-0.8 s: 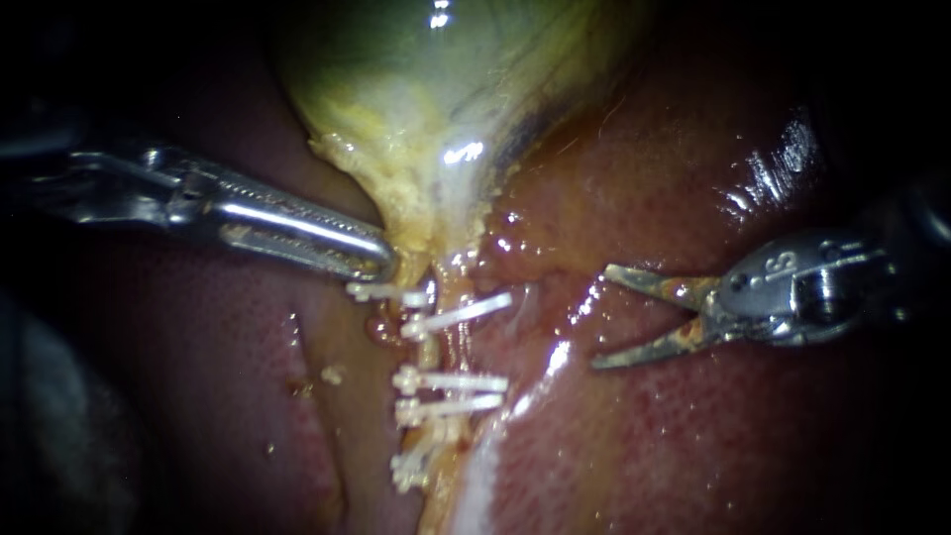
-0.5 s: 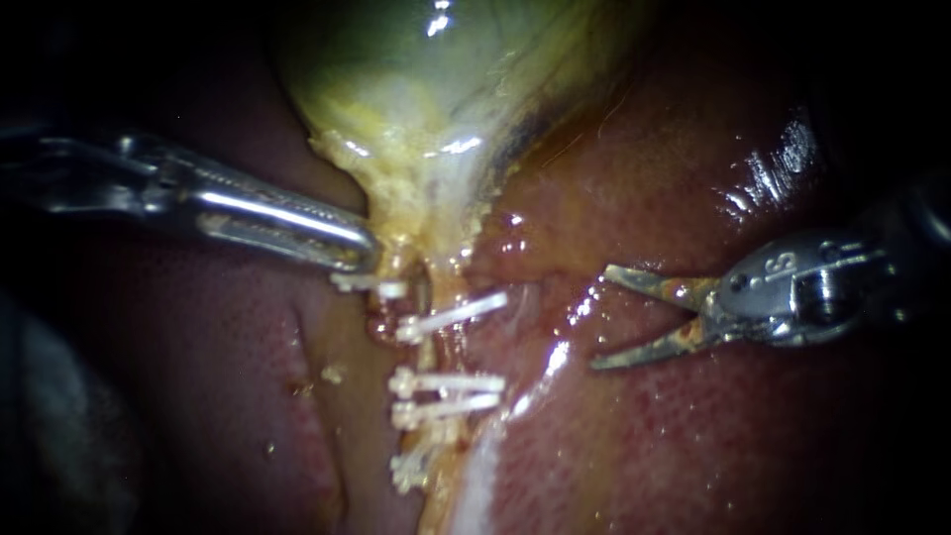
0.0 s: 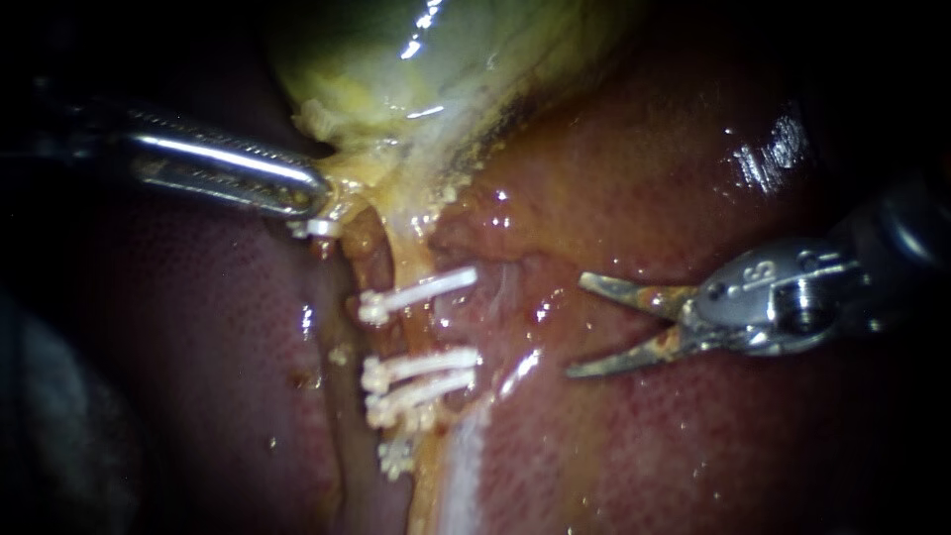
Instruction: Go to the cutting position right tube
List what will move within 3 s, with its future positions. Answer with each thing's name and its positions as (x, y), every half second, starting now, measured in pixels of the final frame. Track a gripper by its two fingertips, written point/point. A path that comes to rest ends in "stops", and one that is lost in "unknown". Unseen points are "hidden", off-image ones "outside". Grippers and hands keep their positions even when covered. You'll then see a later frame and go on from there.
pale tube with three long white clips: (422, 343) (422, 343) (422, 343) (415, 345) (407, 346) (402, 349) (397, 354)
right gripper: (581, 278)/(566, 372) (501, 302)/(478, 385) (438, 308)/(416, 388) (386, 306)/(369, 379) (334, 305)/(321, 370) (305, 310)/(299, 381) (281, 317)/(283, 397)

